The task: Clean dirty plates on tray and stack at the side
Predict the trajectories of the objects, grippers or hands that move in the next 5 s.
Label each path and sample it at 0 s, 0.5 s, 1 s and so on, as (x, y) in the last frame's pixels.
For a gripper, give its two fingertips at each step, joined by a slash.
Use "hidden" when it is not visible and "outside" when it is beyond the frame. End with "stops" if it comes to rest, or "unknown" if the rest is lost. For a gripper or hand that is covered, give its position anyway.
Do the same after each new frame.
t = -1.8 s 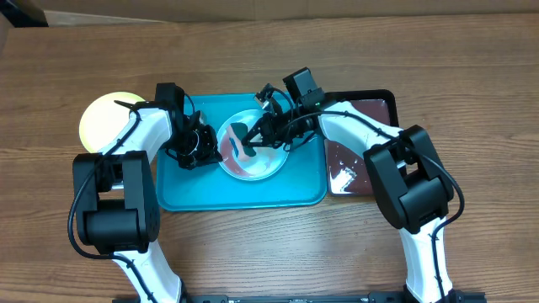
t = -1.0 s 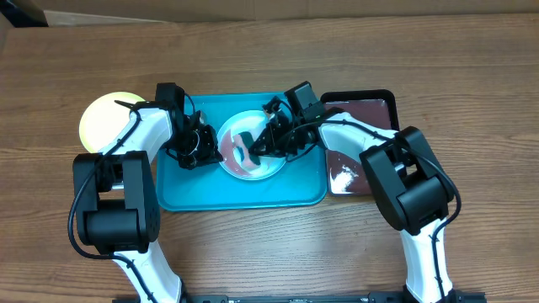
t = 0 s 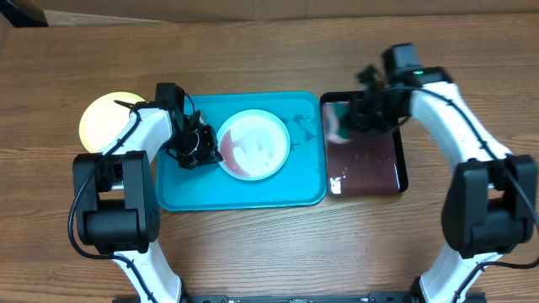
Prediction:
light blue plate: (253, 145) (253, 143) (254, 143) (256, 143) (254, 141) (273, 123) (291, 104) (310, 95) (330, 88) (346, 80) (362, 73)
green sponge: (338, 123) (365, 138) (365, 137) (365, 136) (365, 136) (365, 136) (365, 136) (365, 136) (365, 136) (365, 136) hidden
robot's left gripper: (221, 159)/(221, 159) (220, 158)/(221, 158) (220, 159)/(224, 157) (223, 157)/(224, 157) (219, 150)/(219, 150) (220, 119)/(221, 119) (247, 101)/(247, 101) (275, 96)/(275, 96) (291, 90)/(291, 90) (305, 83)/(306, 83) (332, 76)/(332, 76)
robot's right gripper: (343, 126)/(343, 126) (365, 133)/(380, 132) (383, 120)/(417, 126) (404, 118)/(442, 130) stops

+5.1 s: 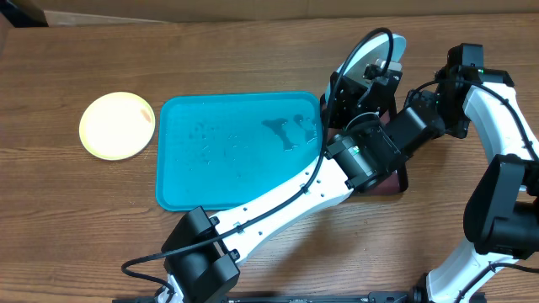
light blue plate: (365, 72) (366, 72) (367, 73) (363, 77) (330, 84) (228, 78) (127, 104) (111, 122) (117, 125) stops
robot's left gripper: (333, 74)/(333, 74) (332, 71)/(333, 71) (339, 76)/(339, 76) (333, 77)/(334, 78) (309, 93)/(309, 93) (190, 90)/(190, 90) (80, 138)/(80, 137) (76, 148)/(94, 125) (152, 117)/(182, 101) (211, 113)/(245, 107) (218, 114)/(252, 109)

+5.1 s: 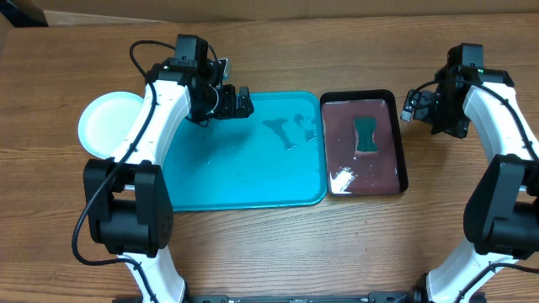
robot's left gripper: (218, 114)/(252, 109) (218, 114)/(252, 109) (218, 114)/(252, 109) (218, 114)/(252, 109) (218, 114)/(252, 109) (218, 114)/(252, 109) (217, 114)/(252, 109) (224, 84)/(267, 91) (161, 129)/(208, 130) (125, 153)/(177, 156) (148, 167)/(191, 168)
robot's right gripper: (403, 118)/(441, 129) (353, 98)/(400, 93) (445, 112)/(512, 103) (415, 166)/(469, 155) (382, 175)/(425, 168) stops

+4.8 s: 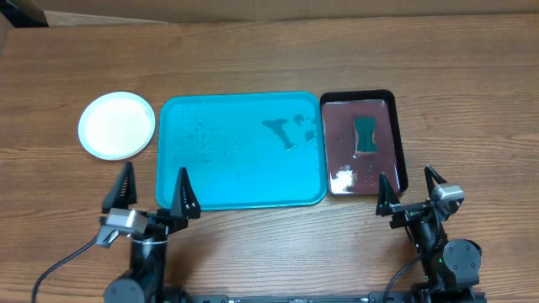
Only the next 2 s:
robot's left gripper: (134, 162)/(182, 166) (154, 180)/(194, 175) stops

